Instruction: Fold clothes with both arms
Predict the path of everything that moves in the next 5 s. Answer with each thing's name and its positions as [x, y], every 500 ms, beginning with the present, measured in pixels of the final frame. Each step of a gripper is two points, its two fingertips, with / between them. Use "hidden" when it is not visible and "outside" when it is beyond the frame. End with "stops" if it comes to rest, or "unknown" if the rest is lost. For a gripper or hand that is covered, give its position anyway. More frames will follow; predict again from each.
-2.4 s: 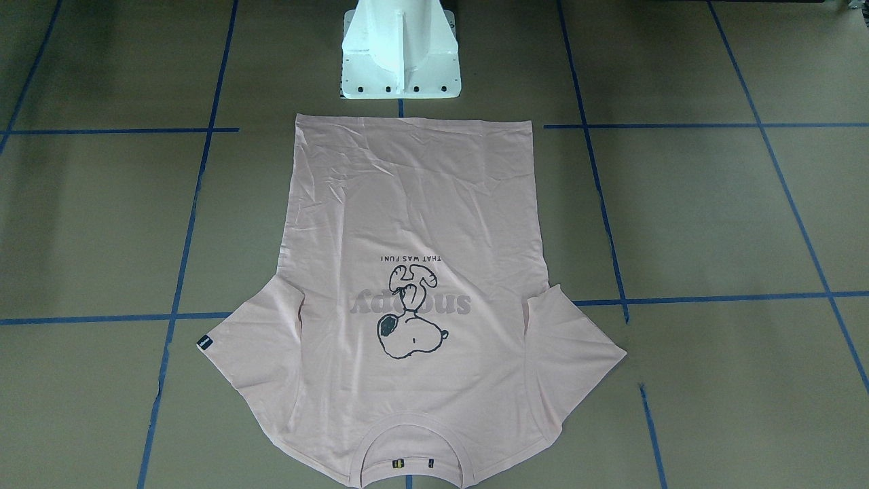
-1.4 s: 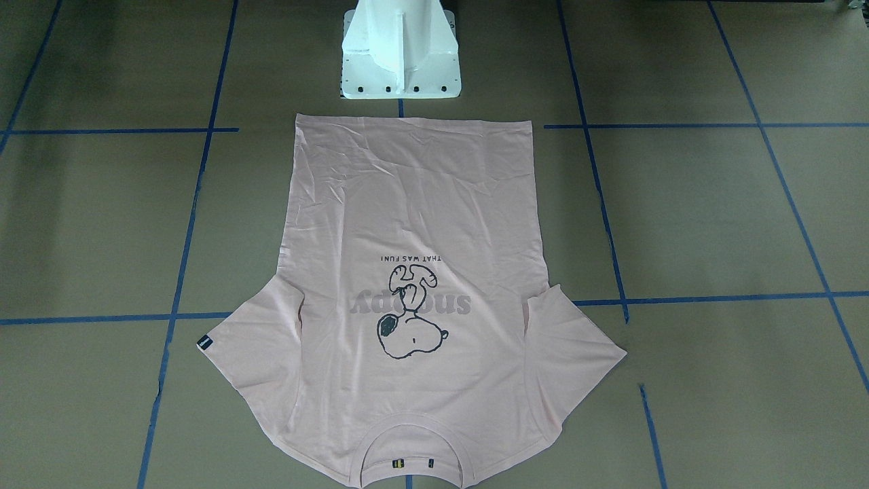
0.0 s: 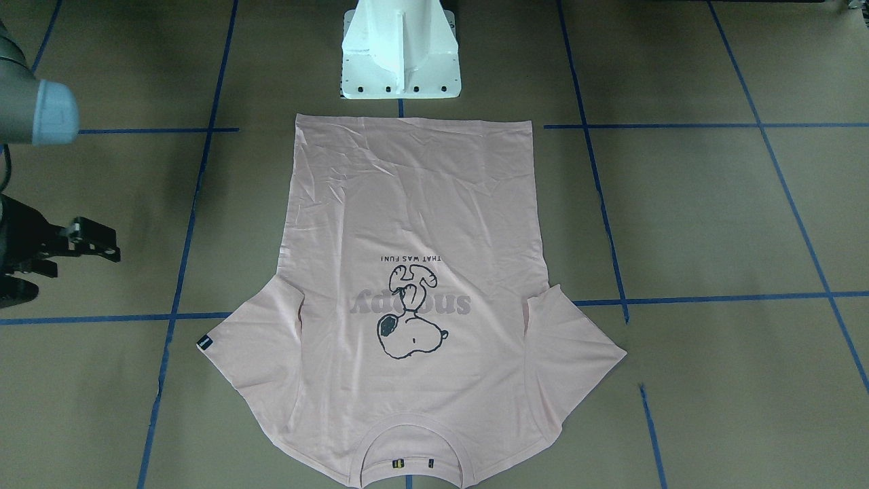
robot's left gripper: outside outside outside outside outside outside outside outside outside [848, 216]/[796, 198] [730, 314]/[680, 302]
robot's right gripper: [137, 277]/[78, 290] [215, 336]/[165, 340] [228, 347]/[189, 346] [221, 351]/[190, 349] [213, 354]/[192, 353] [210, 356]/[209, 356] [253, 356]/[252, 356] [312, 362]/[311, 362] [335, 368]/[311, 363] [335, 342]/[284, 334] [276, 275]/[226, 274]

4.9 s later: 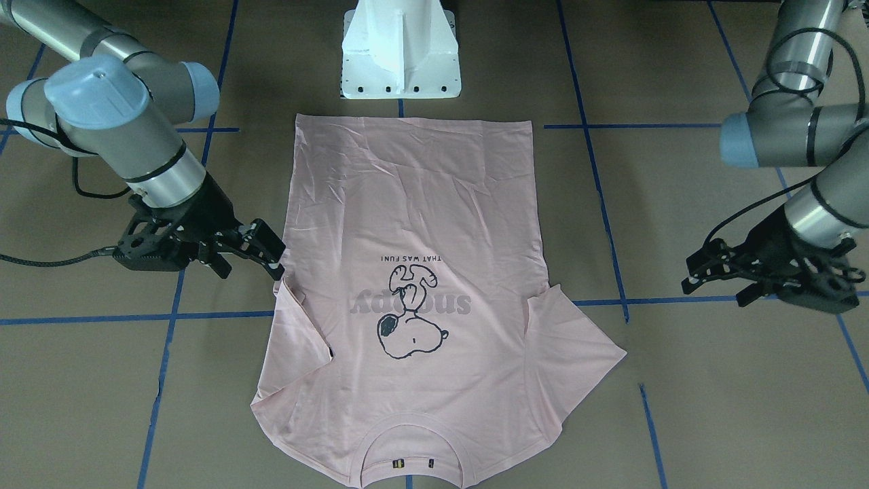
robot's left gripper: [737, 304]/[686, 291] [675, 348]/[630, 340] [650, 354]/[613, 350] [636, 359]/[609, 357] [629, 359]/[611, 357] [605, 362]/[605, 362] [546, 363]/[545, 363] [513, 376]/[513, 377] [507, 376]/[499, 377] [511, 321]/[478, 320] [508, 288]/[477, 285]
robot's right gripper: [281, 279]/[231, 279] [249, 263]/[200, 263] [238, 268]/[190, 266] [240, 269]/[192, 266] [241, 270]/[193, 267] [241, 271]/[193, 267] [241, 274]/[193, 271] [243, 274]/[195, 271] [243, 274]/[195, 270] [290, 249]/[250, 244] [351, 178]/[314, 173]

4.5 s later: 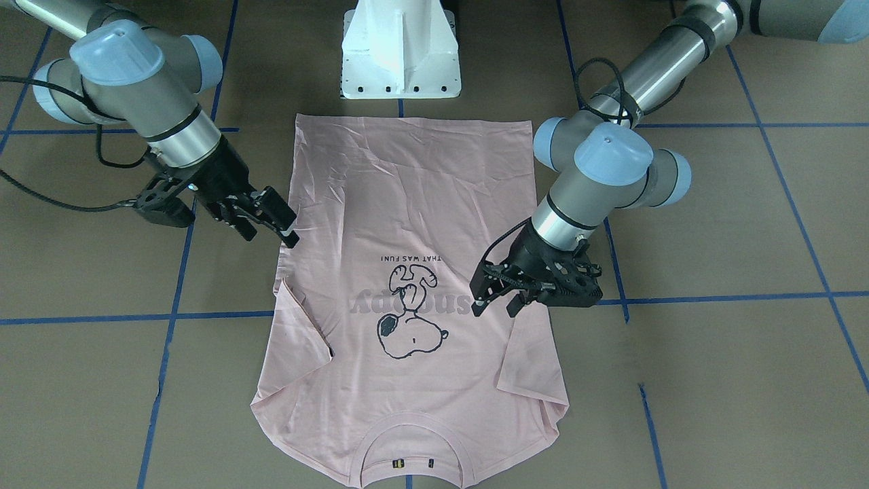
robot's left gripper: [510, 319]/[477, 318] [508, 287]/[477, 285] [516, 282]/[485, 279] [516, 281]/[485, 278] [516, 281]/[484, 278] [516, 281]/[484, 278] [520, 268]/[488, 266] [532, 176]/[499, 174] [542, 132]/[514, 137] stops
robot's right gripper: [293, 248]/[253, 242] [352, 175]/[315, 170] [347, 131]/[315, 123] [318, 133]/[289, 121] [312, 131]/[290, 121] [306, 126]/[301, 124] [307, 118]/[307, 118] stops

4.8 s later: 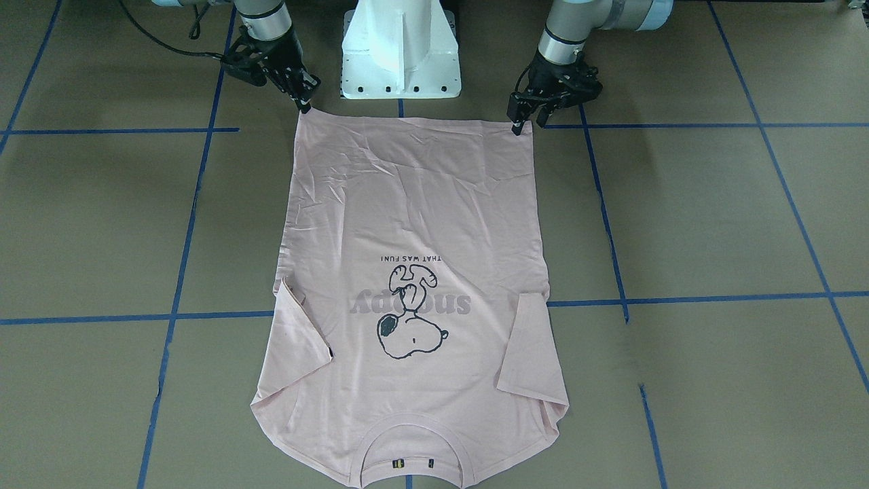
pink Snoopy T-shirt: [411, 306] [411, 306] [410, 303] [407, 296] [405, 289] [405, 283] [406, 289] [410, 315] [412, 325] stops
robot's left gripper: [539, 129]/[516, 136] [537, 130]/[518, 137] [530, 130]/[520, 133] [519, 124]/[518, 124] [503, 89]/[502, 89] [496, 83]/[496, 83] [521, 168]/[521, 168] [563, 255]/[563, 255] [566, 316]/[566, 316] [568, 342]/[568, 342] [574, 345]/[574, 345]
robot's right gripper: [307, 115]/[307, 115] [307, 115]/[307, 115] [308, 115]/[307, 115] [300, 111]/[300, 111] [272, 100]/[271, 99] [265, 113]/[265, 112] [282, 223]/[281, 223] [259, 325]/[258, 325] [270, 375]/[270, 374] [262, 383]/[262, 383] [270, 387]/[268, 387]

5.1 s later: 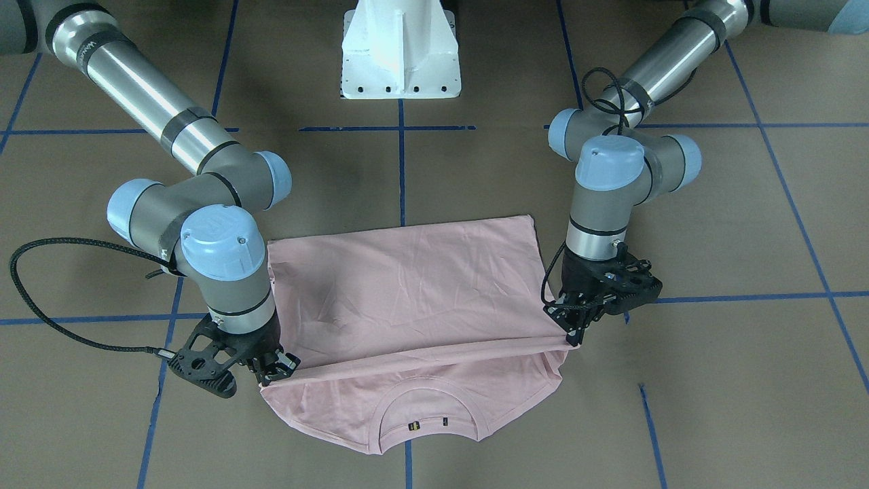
pink Snoopy T-shirt: [413, 331] [413, 331] [413, 331] [413, 331] [413, 331] [413, 331] [413, 331] [388, 298] [358, 255] [341, 206] [330, 177]
robot's left gripper: [575, 345]/[574, 345] [577, 343]/[566, 347] [577, 333]/[562, 337] [575, 322]/[561, 326] [574, 321]/[559, 325] [573, 321]/[559, 325] [575, 321]/[559, 326] [571, 319]/[556, 323] [546, 296]/[530, 299] [518, 252]/[501, 252] [527, 201]/[493, 200]
robot's right gripper: [272, 389]/[269, 387] [280, 394]/[262, 386] [289, 335]/[243, 319] [294, 269]/[258, 253] [291, 259]/[262, 246] [287, 257]/[262, 246] [278, 254]/[274, 252] [275, 230]/[274, 230] [271, 126]/[270, 126] [285, 53]/[283, 53] [299, 49]/[270, 46]

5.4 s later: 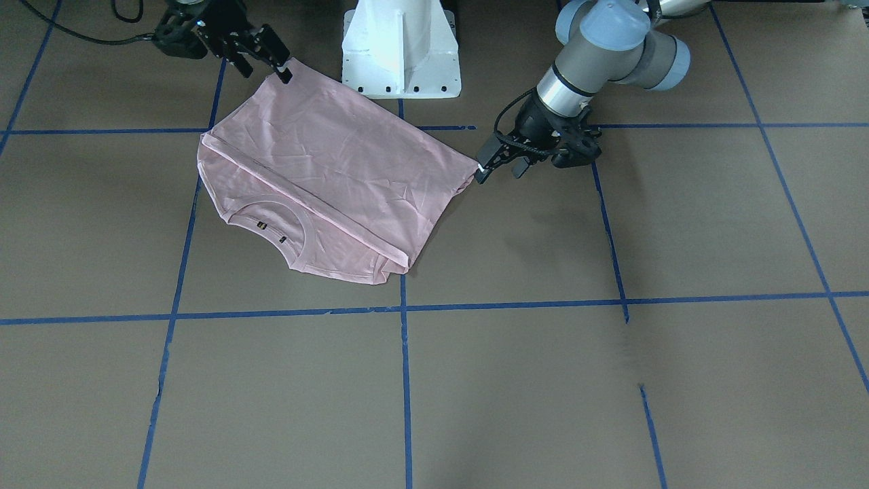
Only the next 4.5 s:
pink Snoopy T-shirt: [330, 177] [330, 177] [330, 177] [330, 177] [330, 177] [342, 189] [357, 206] [374, 225] [393, 251] [412, 278]
robot's left gripper: [512, 178]/[478, 182] [489, 164]/[457, 172] [486, 166]/[459, 173] [485, 167]/[461, 175] [482, 166]/[462, 172] [470, 168]/[470, 168] [481, 191]/[480, 191] [503, 294]/[502, 294] [518, 384]/[517, 384] [541, 365]/[519, 370]
robot's right gripper: [288, 85]/[252, 80] [273, 129]/[234, 128] [270, 146]/[230, 145] [270, 151]/[230, 149] [270, 152]/[231, 149] [270, 152]/[230, 150] [269, 153]/[229, 150] [267, 159]/[227, 155] [277, 161]/[237, 158] [321, 155]/[282, 150]

